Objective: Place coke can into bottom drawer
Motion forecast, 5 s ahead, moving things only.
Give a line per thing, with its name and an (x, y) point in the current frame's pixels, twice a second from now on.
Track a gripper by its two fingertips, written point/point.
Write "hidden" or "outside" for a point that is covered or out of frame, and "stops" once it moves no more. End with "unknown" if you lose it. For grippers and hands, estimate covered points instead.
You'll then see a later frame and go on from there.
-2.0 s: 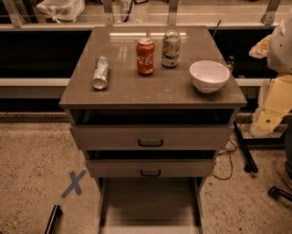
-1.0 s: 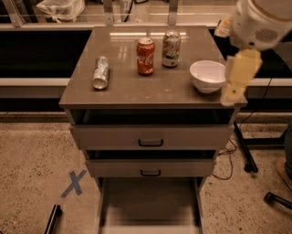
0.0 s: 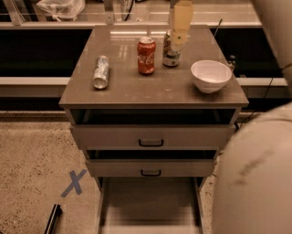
robot gripper with yellow fingers: (176, 49)/(176, 4) (168, 53)/(165, 11) (165, 56)/(160, 17) (158, 55)/(153, 19) (156, 57)/(150, 21) (149, 64)/(142, 26) (142, 72)/(134, 30) (137, 68)/(132, 36) (134, 62)/(130, 41) (135, 70)/(129, 32) (136, 72)/(128, 30)

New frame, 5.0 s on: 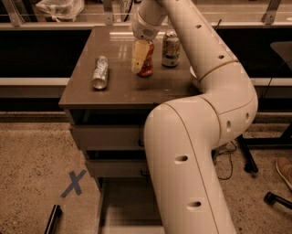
red Coca-Cola can: (145, 58) (145, 58) (144, 58) (144, 58) (142, 58) (141, 59) (140, 60) (134, 57) (121, 44) (115, 32) (125, 22)
robot gripper with yellow fingers: (136, 72)/(128, 30) (138, 72)/(134, 30) (143, 75)/(142, 32) (138, 71)/(138, 40) (136, 68)/(137, 44) (135, 67)/(136, 47) (135, 67)/(136, 48) (130, 65)/(130, 45) (117, 52)/(119, 33) (111, 41)/(113, 21) (120, 29)/(121, 10)

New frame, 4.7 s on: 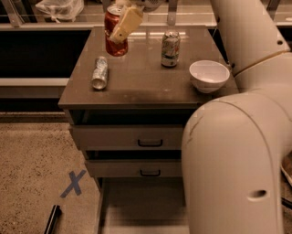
red Coca-Cola can: (116, 31) (129, 18) (146, 19) (143, 30) (128, 44) (118, 69) (122, 91) (131, 112) (138, 138) (146, 164) (145, 181)
robot gripper with yellow fingers: (111, 40)/(113, 20) (124, 24)/(125, 5) (141, 26)/(140, 5) (135, 41)/(136, 18) (117, 58)/(120, 31) (107, 82)/(112, 53) (111, 103)/(116, 74) (122, 124)/(125, 97) (131, 149)/(134, 124) (141, 173)/(143, 151) (141, 190)/(143, 170)

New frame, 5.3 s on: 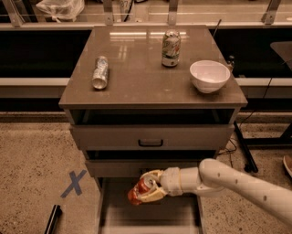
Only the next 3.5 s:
red Coca-Cola can: (141, 190) (150, 213) (153, 218) (155, 215) (162, 207) (170, 202) (176, 202) (176, 204)
robot gripper with yellow fingers: (138, 198)/(139, 180) (146, 220)/(147, 203) (150, 225)/(151, 208) (151, 222)/(153, 205) (157, 213)/(161, 196) (164, 209)/(169, 193) (169, 208)/(175, 190) (171, 217)/(183, 183)

